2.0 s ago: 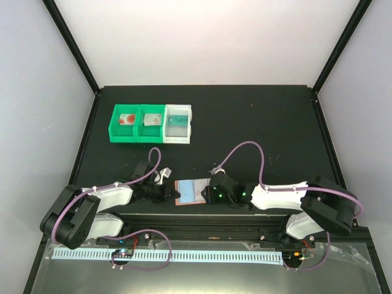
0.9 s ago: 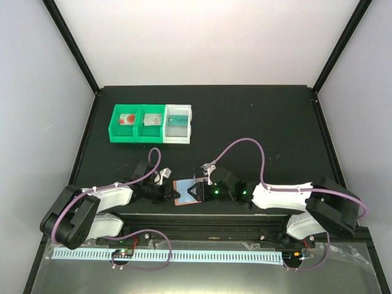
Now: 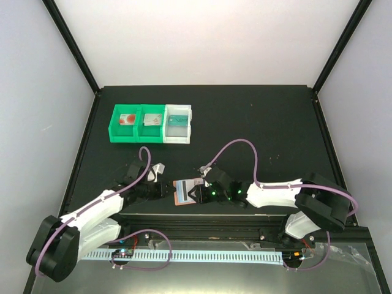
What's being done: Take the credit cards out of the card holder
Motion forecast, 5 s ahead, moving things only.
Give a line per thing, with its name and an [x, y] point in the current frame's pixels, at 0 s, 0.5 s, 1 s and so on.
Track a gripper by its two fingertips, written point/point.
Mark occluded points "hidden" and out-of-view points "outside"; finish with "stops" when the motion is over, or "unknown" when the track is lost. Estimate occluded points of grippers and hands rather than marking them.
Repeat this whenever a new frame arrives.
white floral credit card: [188, 190] [189, 190] [189, 190] [190, 190] [192, 190] [197, 188] [199, 181] [201, 173] [199, 168] [197, 165] [191, 165]
robot's left gripper: [173, 191]/[176, 190] [177, 191]/[177, 191] [180, 191]/[181, 191] [180, 193]/[181, 193] [180, 193]/[181, 193] [179, 192]/[180, 191] [180, 180]/[183, 180] [176, 169]/[179, 170] [172, 164]/[176, 168] [177, 164]/[181, 162] [180, 173]/[181, 166]
robot's right gripper: [189, 194]/[194, 193] [193, 193]/[197, 192] [192, 192]/[196, 192] [193, 191]/[196, 191] [197, 191]/[197, 191] [202, 188]/[202, 188] [207, 185]/[207, 185] [208, 176]/[208, 176] [204, 171]/[204, 171] [204, 171]/[204, 171] [198, 170]/[198, 170]

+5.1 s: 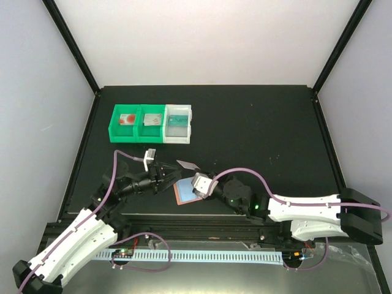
white floral credit card: [189, 165] [184, 171] [183, 167] [183, 168] [186, 176] [187, 178] [189, 177] [190, 176] [192, 166] [181, 148] [161, 125]
robot's left gripper: [181, 176]/[182, 168] [183, 176]/[183, 173] [181, 175]/[182, 175] [180, 176]/[180, 176] [181, 185]/[181, 185] [181, 187]/[181, 187] [178, 179]/[178, 180] [179, 177]/[179, 177] [182, 167]/[182, 167] [173, 149]/[173, 149] [154, 125]/[154, 125]
robot's right gripper: [195, 170]/[195, 170] [190, 175]/[190, 175] [189, 180]/[193, 173] [191, 176]/[202, 165] [197, 172]/[208, 167] [198, 175]/[198, 175] [200, 175]/[200, 175] [200, 174]/[200, 174] [203, 180]/[209, 177] [205, 188]/[217, 182] [206, 189]/[219, 181]

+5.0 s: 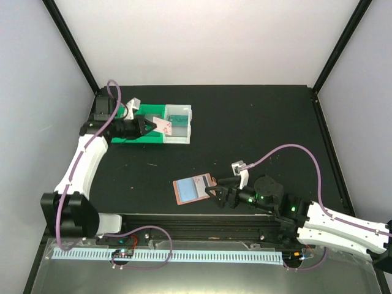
white floral credit card: [162, 126] [149, 113] [151, 114] [153, 114] [153, 114] [153, 115] [153, 116] [153, 118] stops
robot's left gripper: [155, 126]/[155, 126] [144, 112]/[144, 112] [147, 111]/[147, 111] [148, 114]/[149, 113] [150, 113]/[150, 113] [149, 111]/[151, 110] [148, 112]/[152, 109] [146, 107]/[154, 102] [141, 107]/[155, 98] [138, 119]/[153, 111] [145, 147]/[157, 142]
robot's right gripper: [206, 189]/[218, 181] [208, 186]/[222, 179] [202, 181]/[218, 175] [203, 178]/[220, 172] [203, 176]/[220, 169] [204, 175]/[222, 168] [205, 176]/[222, 168] [204, 177]/[222, 168] [204, 178]/[223, 170] [204, 179]/[224, 172] [202, 185]/[212, 182]

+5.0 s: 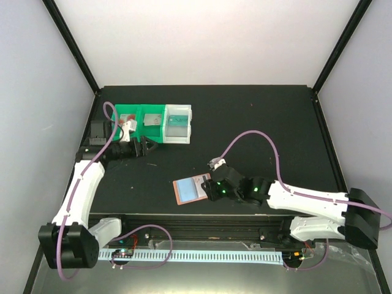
robot's left gripper: [146, 149]/[157, 144] [165, 172]/[174, 169] [172, 180]/[180, 177] [174, 182]/[180, 180] [178, 185]/[183, 183] [185, 187]/[189, 185] [188, 192]/[193, 190] stops
robot's right gripper: [202, 185]/[211, 182] [200, 190]/[205, 188] [204, 186]/[209, 185] [202, 191]/[207, 190] [201, 196]/[206, 195] [204, 192]/[208, 192] [207, 194]/[208, 193] [206, 193]/[207, 193] [207, 192]/[209, 192] [205, 191]/[207, 191] [205, 191]/[205, 191]

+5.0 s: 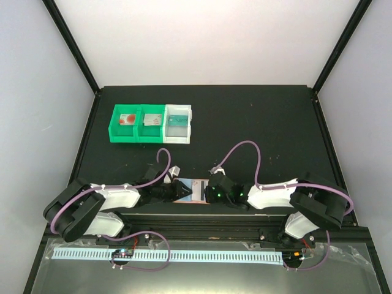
white floral credit card: [199, 190] [198, 190] [197, 191] [195, 190] [194, 190] [195, 189] [195, 189] [191, 186] [185, 176] [186, 172] [191, 179]
robot's left gripper: [188, 194]/[192, 192] [192, 193]/[192, 193] [191, 193]/[191, 193] [188, 192]/[188, 192] [188, 191]/[188, 191] [188, 191]/[189, 190] [190, 190]/[191, 190] [186, 187]/[186, 187] [180, 177]/[180, 177] [181, 176]/[181, 176] [186, 179]/[186, 179]
robot's right gripper: [204, 191]/[205, 191] [204, 191]/[205, 191] [207, 193]/[208, 193] [207, 193]/[208, 193] [204, 191]/[206, 191] [199, 191]/[201, 190] [199, 191]/[201, 190] [199, 191]/[201, 190] [202, 182]/[206, 182] [200, 163]/[208, 167] [193, 168]/[203, 174]

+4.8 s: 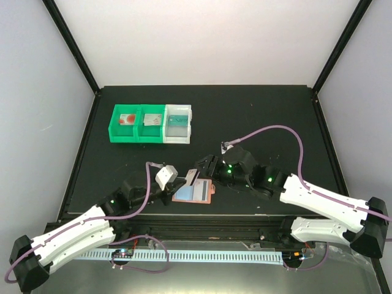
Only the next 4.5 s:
white floral credit card: [191, 178] [192, 181] [196, 180] [204, 172] [206, 166] [203, 159] [185, 148] [163, 133] [150, 121] [150, 116]
robot's left gripper: [185, 181]/[186, 181] [187, 181]/[187, 181] [192, 183]/[193, 183] [187, 169]/[197, 178] [193, 170]/[198, 170] [194, 162]/[194, 162] [179, 155]/[179, 155] [150, 136]/[150, 136] [141, 118]/[142, 118] [144, 114]/[144, 114]
robot's right gripper: [196, 164]/[207, 170] [191, 172]/[200, 179] [198, 178]/[199, 179] [208, 175]/[208, 175] [212, 170]/[212, 170] [212, 168]/[213, 167] [210, 176]/[218, 173] [206, 182]/[217, 178] [203, 179]/[215, 174] [199, 176]/[212, 172]

